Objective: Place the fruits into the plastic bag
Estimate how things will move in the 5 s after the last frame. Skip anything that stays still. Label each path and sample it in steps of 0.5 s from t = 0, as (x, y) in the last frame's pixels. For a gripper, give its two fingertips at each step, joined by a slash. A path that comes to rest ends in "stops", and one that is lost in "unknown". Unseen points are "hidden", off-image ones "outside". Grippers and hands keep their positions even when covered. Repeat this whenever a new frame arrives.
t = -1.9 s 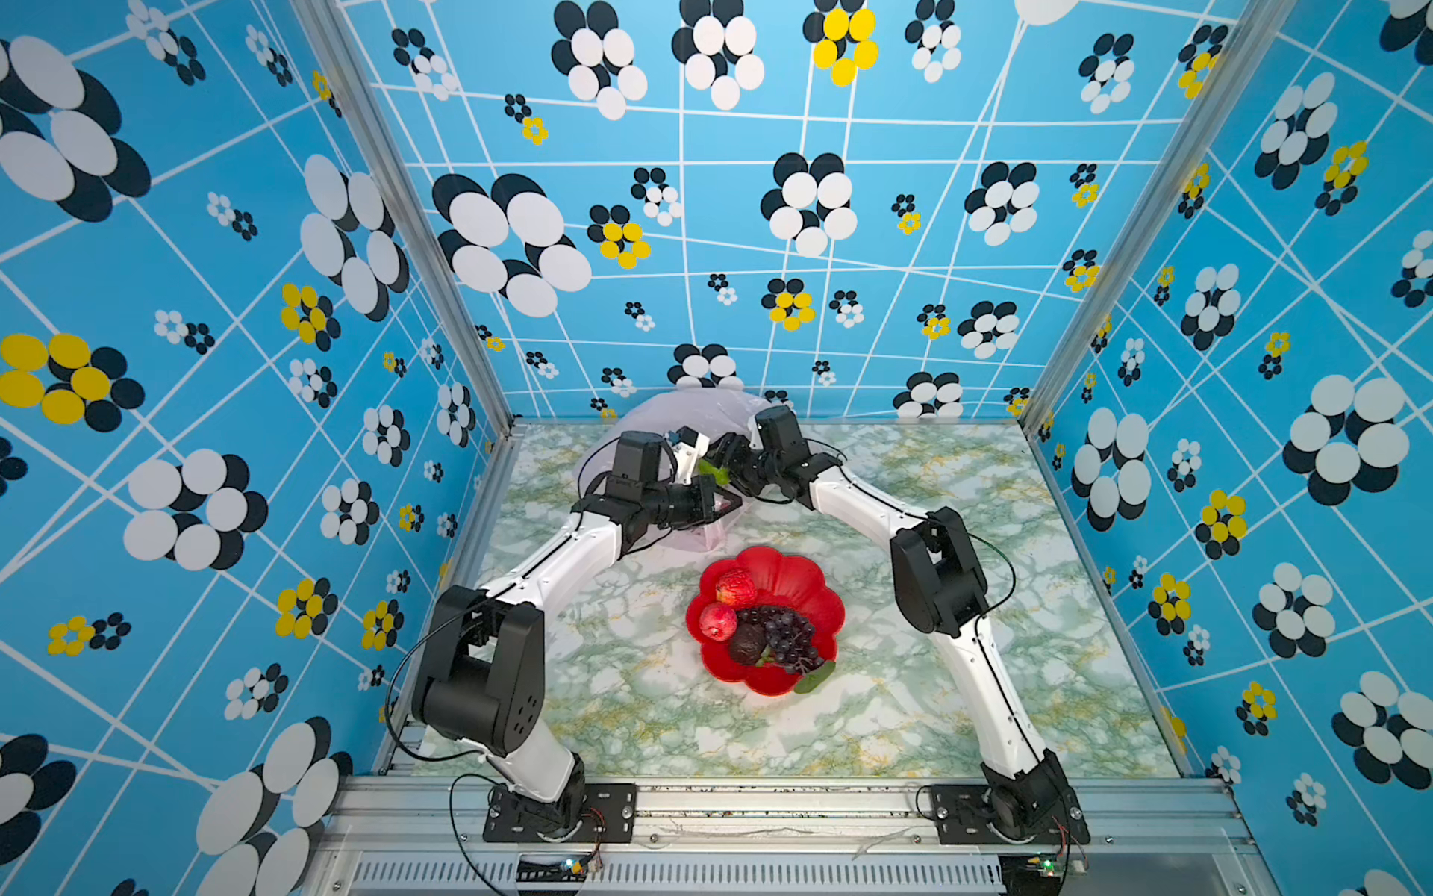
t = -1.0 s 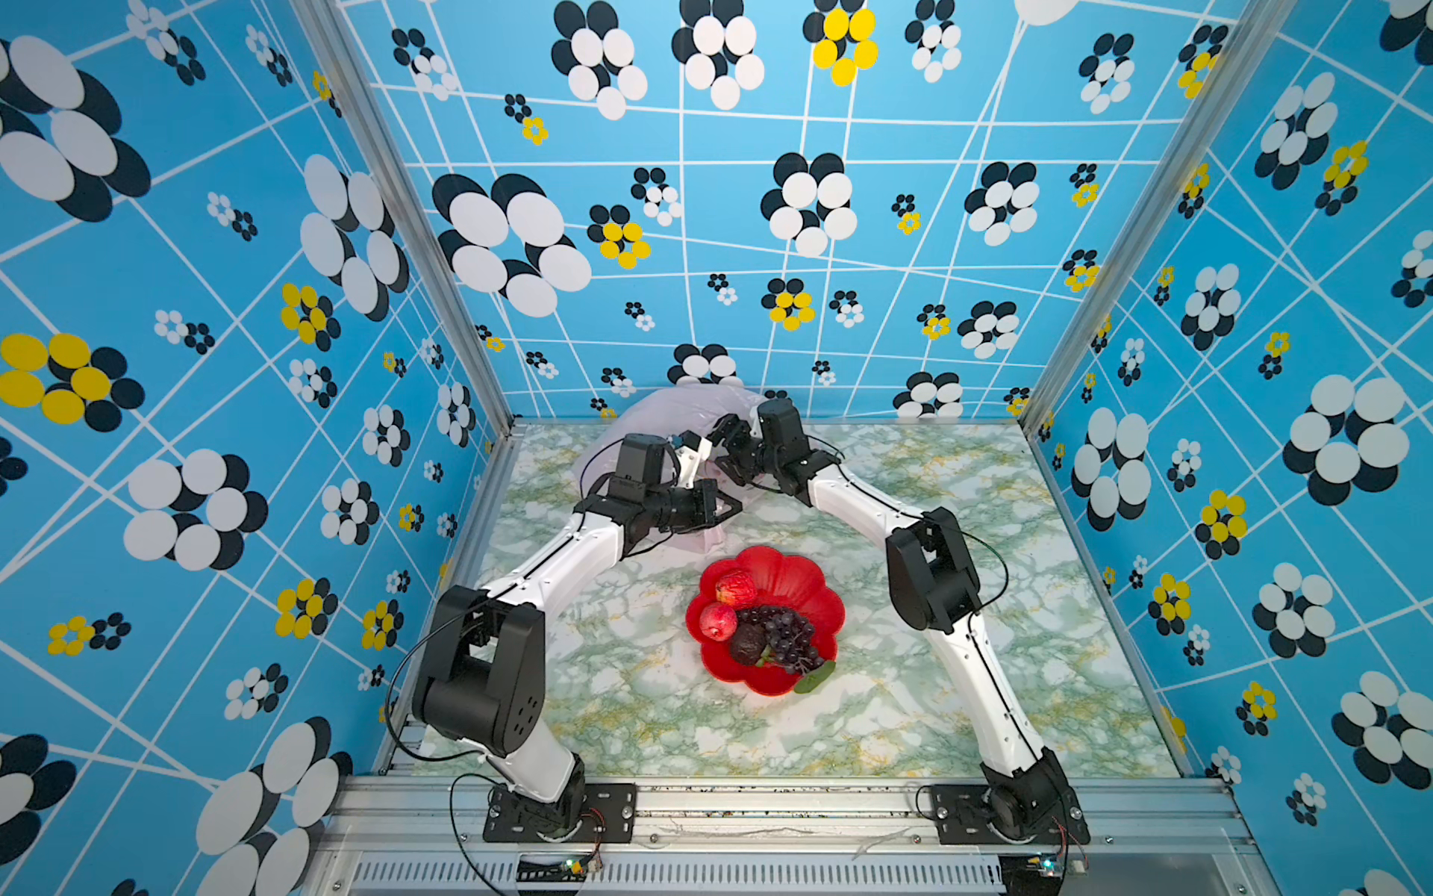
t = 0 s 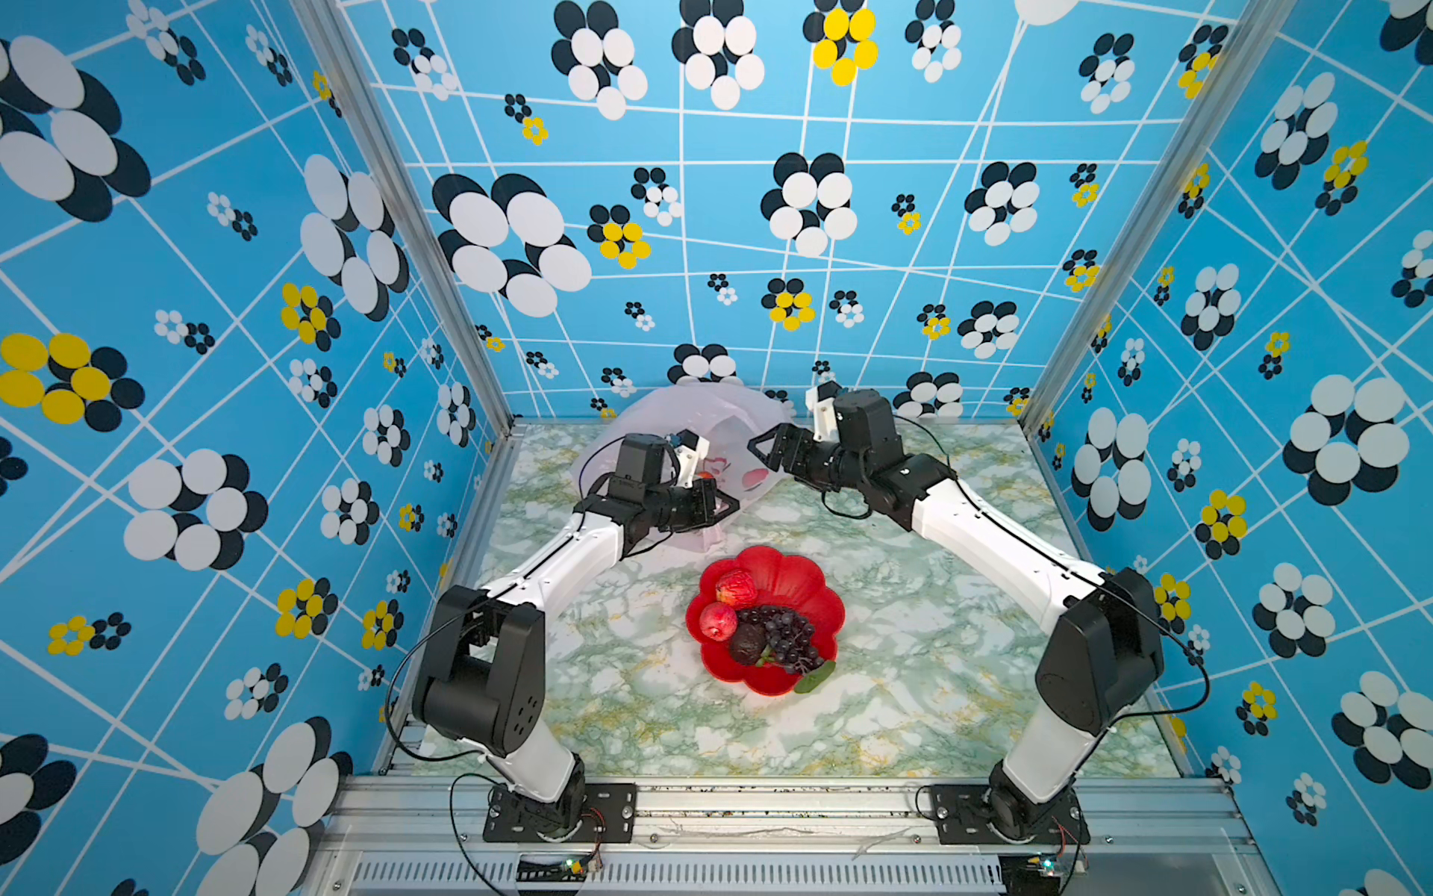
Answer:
red-yellow apple: (737, 591) (737, 591) (737, 591) (737, 591) (737, 591) (737, 591) (737, 591) (738, 591) (743, 590) (747, 551) (764, 522)
robot's left gripper: (737, 503)/(738, 503) (733, 496)/(733, 496) (727, 500)/(728, 500) (726, 502)/(726, 502) (726, 504)/(726, 504) (725, 505)/(726, 505) (725, 505)/(726, 505) (726, 502)/(726, 502) (726, 503)/(726, 503) (725, 501)/(726, 501) (716, 526)/(716, 526)
robot's right gripper: (751, 446)/(783, 462) (783, 486)/(822, 490) (736, 530)/(782, 516) (745, 565)/(792, 544) (725, 571)/(770, 562) (718, 576)/(762, 571) (716, 585)/(759, 580) (716, 588)/(758, 583) (724, 591)/(757, 588) (723, 549)/(755, 548) (749, 516)/(780, 517)

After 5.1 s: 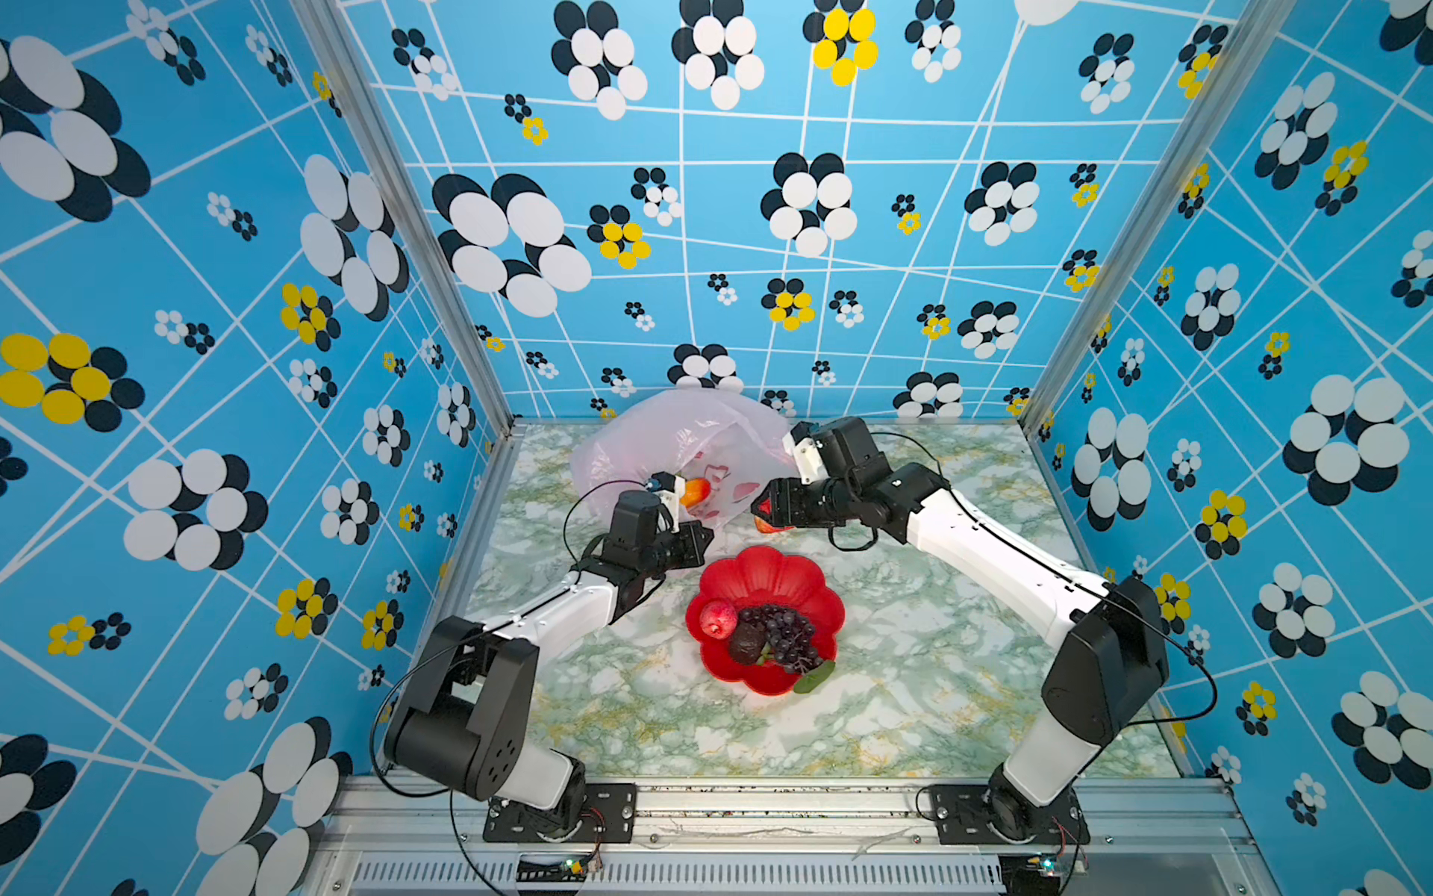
red-yellow apple: (768, 517) (752, 506) (721, 486) (701, 475) (696, 474) (695, 495) (697, 522) (694, 540) stops
robot's left gripper: (712, 532)/(712, 532) (709, 534)/(709, 534) (701, 543)/(701, 543) (703, 528)/(703, 528) (703, 530)/(703, 531) (699, 530)/(700, 530) (690, 528)/(690, 528) stops
robot's right gripper: (753, 509)/(784, 510) (737, 497)/(765, 500) (704, 478)/(729, 487) (686, 462)/(707, 476) (679, 448)/(697, 469) (672, 402)/(693, 434) (680, 420)/(705, 452) (685, 456)/(714, 480) (724, 502)/(755, 488) (729, 558)/(751, 525) (716, 622)/(733, 584)

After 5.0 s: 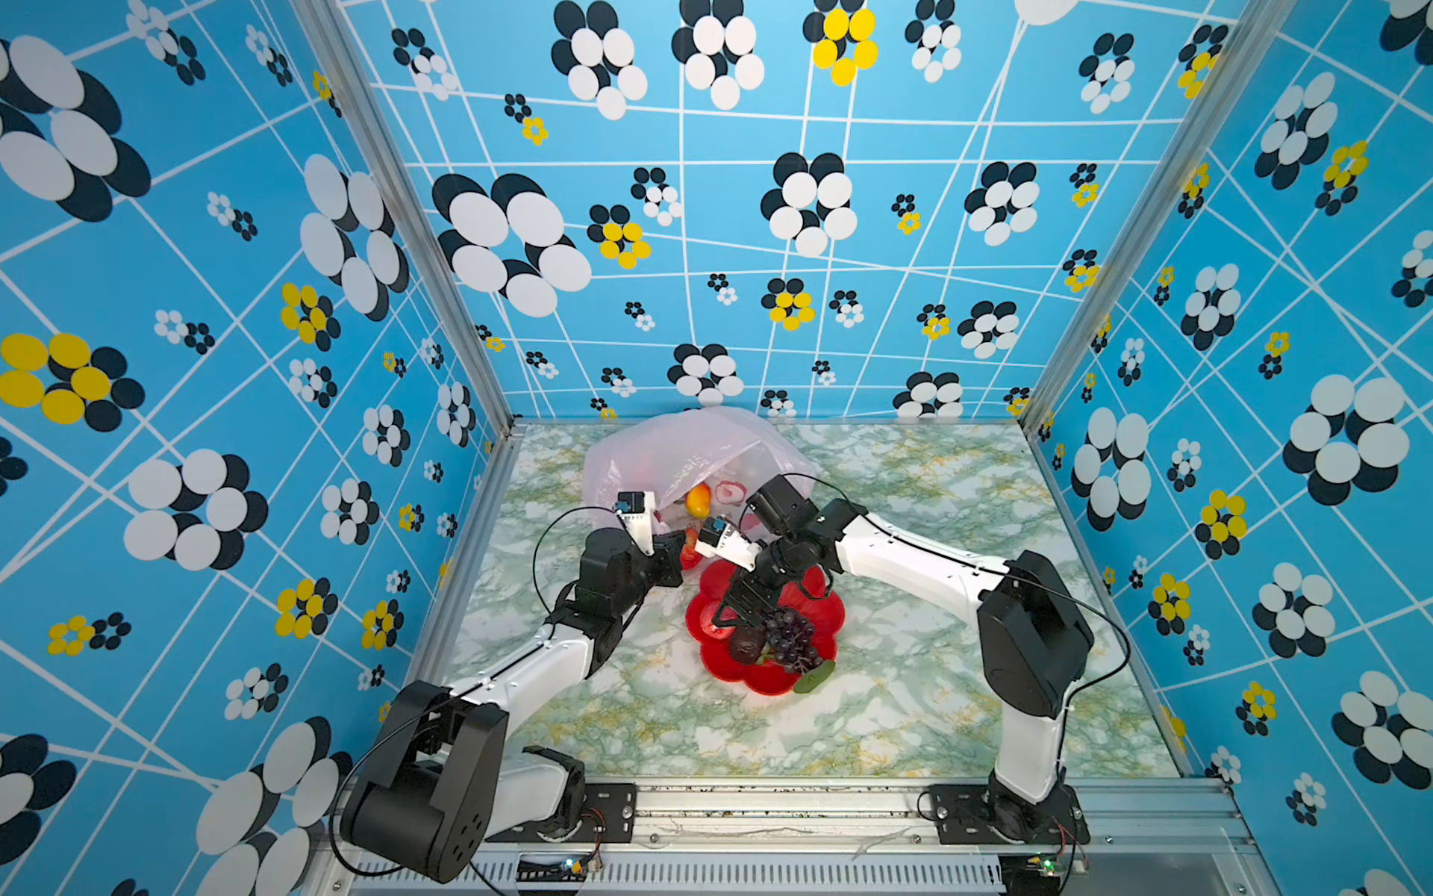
translucent pink plastic bag: (692, 479) (692, 479) (694, 479) (694, 479) (694, 479) (693, 479) (690, 479) (686, 478) (688, 479) (696, 482) (719, 489)
pink-red peach: (719, 618) (719, 618) (719, 616) (721, 616) (721, 583) (727, 519) (736, 494) (730, 491) (725, 497) (727, 509) (746, 513)
robot's right gripper: (715, 623)/(733, 585) (715, 629)/(733, 594) (713, 627)/(728, 599) (716, 628)/(728, 607) (718, 597)/(732, 583) (718, 516)/(740, 502) (731, 498)/(755, 492) (706, 476)/(746, 473) (714, 472)/(756, 471) (721, 468)/(760, 466) (733, 468)/(767, 473)

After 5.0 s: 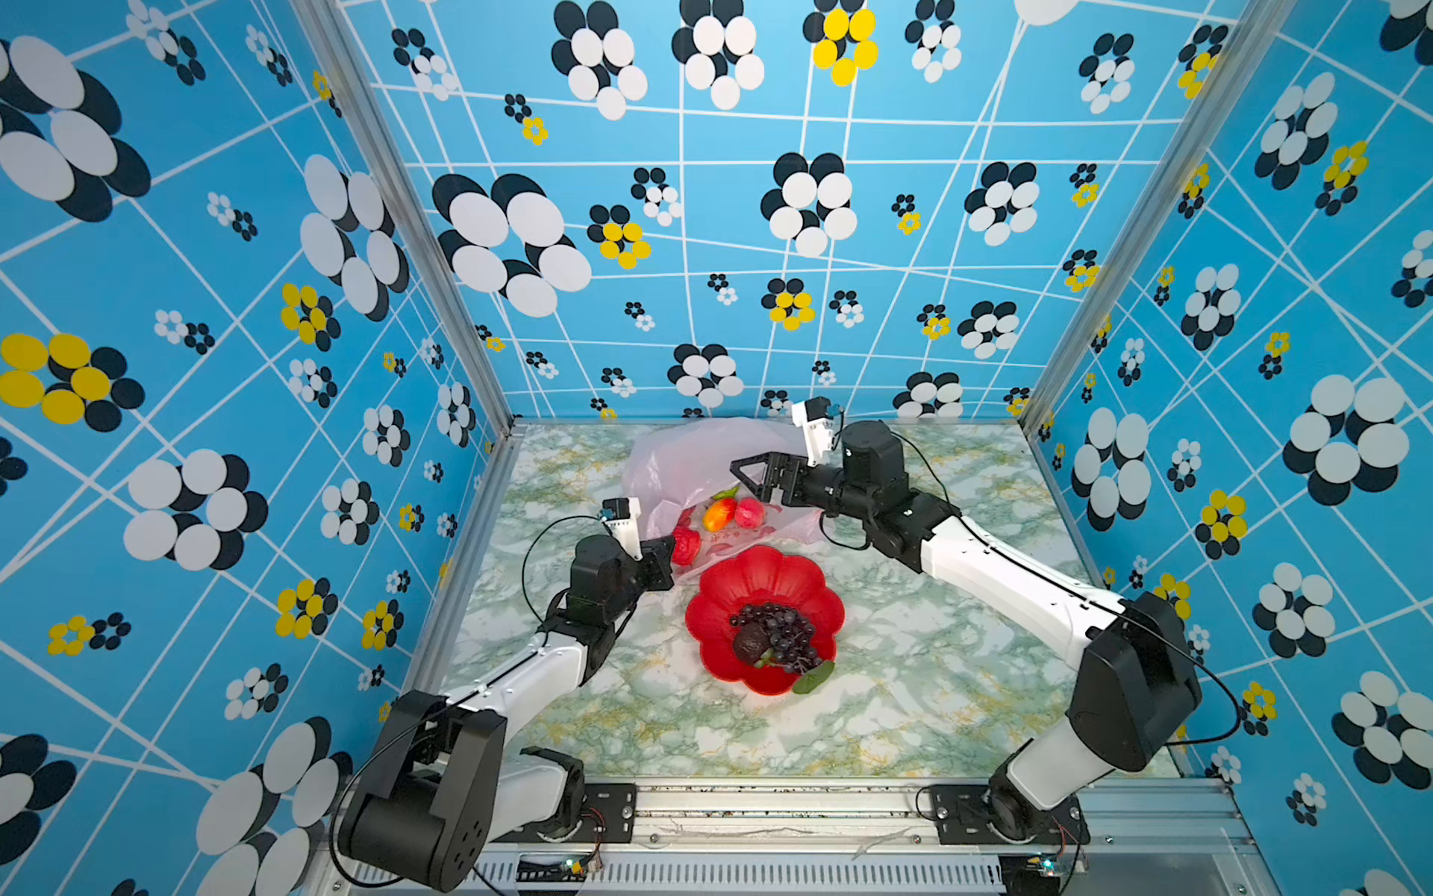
robot's left gripper: (673, 537)/(674, 537) (678, 538)/(678, 538) (678, 538)/(678, 538) (678, 538)/(678, 538) (687, 538)/(688, 538) (689, 539)/(690, 539) (701, 534)/(702, 535) stops
robot's right gripper: (733, 467)/(767, 471) (725, 494)/(753, 502) (698, 466)/(692, 463) (771, 462)/(790, 438) (820, 570)/(856, 548) (800, 597)/(844, 571) (798, 607)/(834, 558) (787, 632)/(805, 571) (783, 675)/(788, 614) stops

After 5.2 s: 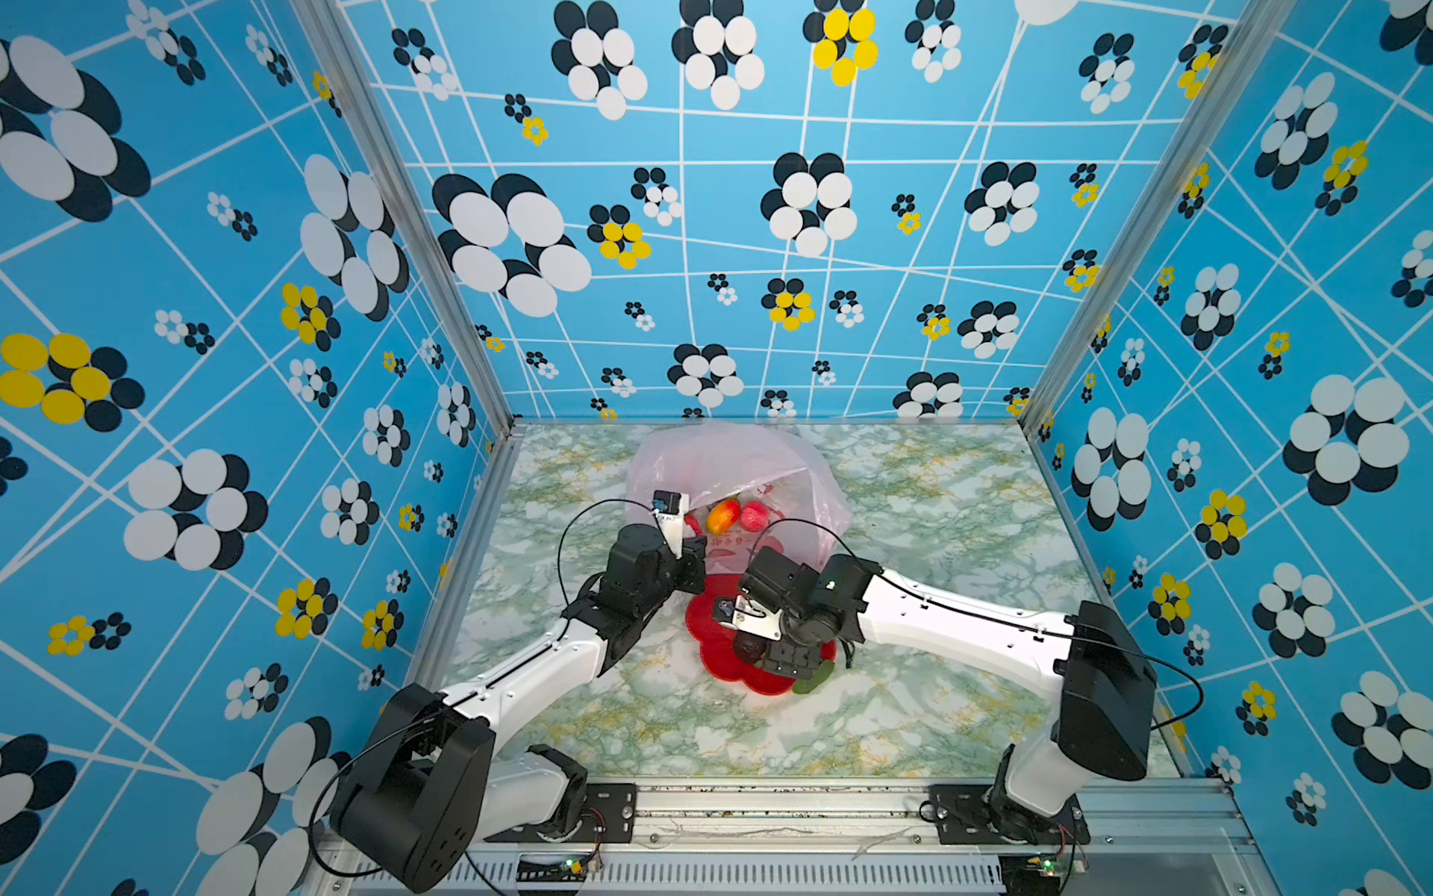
dark grape bunch with leaf: (786, 641) (786, 641) (786, 641) (792, 633) (794, 627) (791, 627) (790, 627) (790, 627) (786, 623) (785, 610) (790, 598)
robot's right gripper: (779, 663)/(787, 611) (775, 664)/(785, 614) (773, 655)/(789, 607) (788, 626)/(809, 584) (768, 627)/(792, 591) (748, 638)/(771, 607) (768, 635)/(794, 600) (787, 645)/(813, 609) (786, 644)/(807, 619) (797, 610)/(804, 601) (798, 592)/(801, 588)

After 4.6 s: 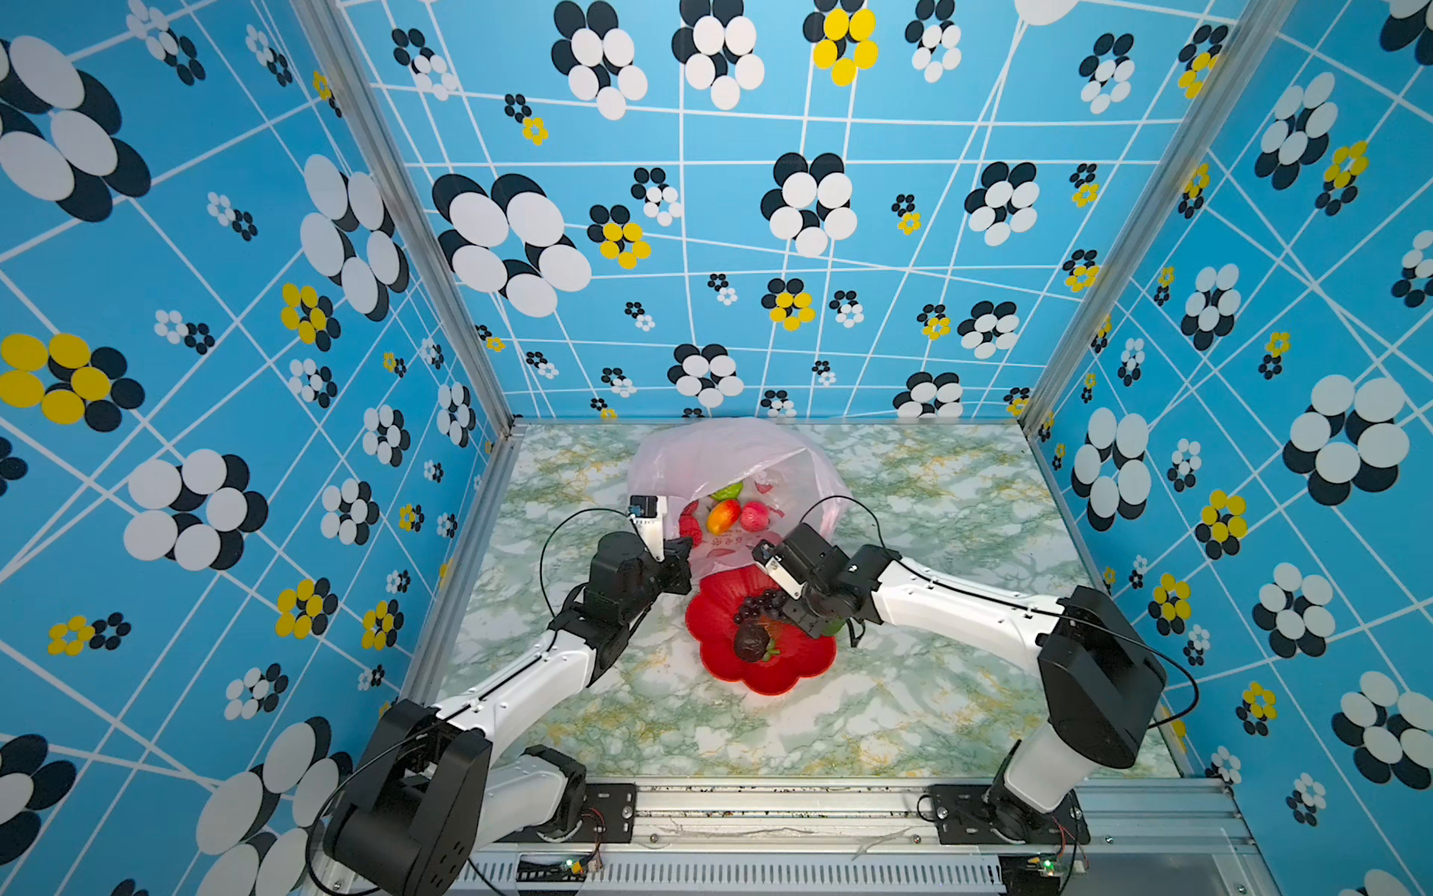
green fruit: (728, 493) (728, 493) (726, 493) hidden hidden hidden hidden hidden hidden (752, 509) (759, 511)
red-yellow apple: (687, 526) (687, 526) (686, 528) (685, 531) (685, 531) (708, 520) (722, 515) stops
pink-red peach: (755, 515) (755, 515) (753, 515) (752, 517) hidden hidden hidden (770, 508) hidden hidden (766, 486)
orange-yellow mango: (723, 515) (723, 515) (723, 515) (719, 522) (719, 522) (732, 520) (747, 518) (753, 516) (746, 509) (738, 501) (746, 497)
dark grape bunch with leaf: (786, 607) (790, 596) (778, 564) (766, 522) (755, 515) (737, 498) (727, 485) (728, 479) (729, 471) (729, 468) (737, 486)
robot's left gripper: (691, 538)/(692, 538) (688, 538)/(688, 538) (685, 537)/(685, 537) (684, 536)/(684, 536) (680, 535)/(680, 535) (698, 509)/(698, 509) (720, 469)/(720, 469) stops
robot's right gripper: (800, 603)/(804, 598) (795, 583)/(798, 579) (783, 551)/(786, 548) (777, 514)/(780, 511) (763, 504)/(766, 501) (751, 490)/(754, 487) (718, 467)/(721, 465) (739, 468)/(743, 467) (731, 440)/(733, 441) (707, 449)/(743, 452) (734, 433)/(779, 437)

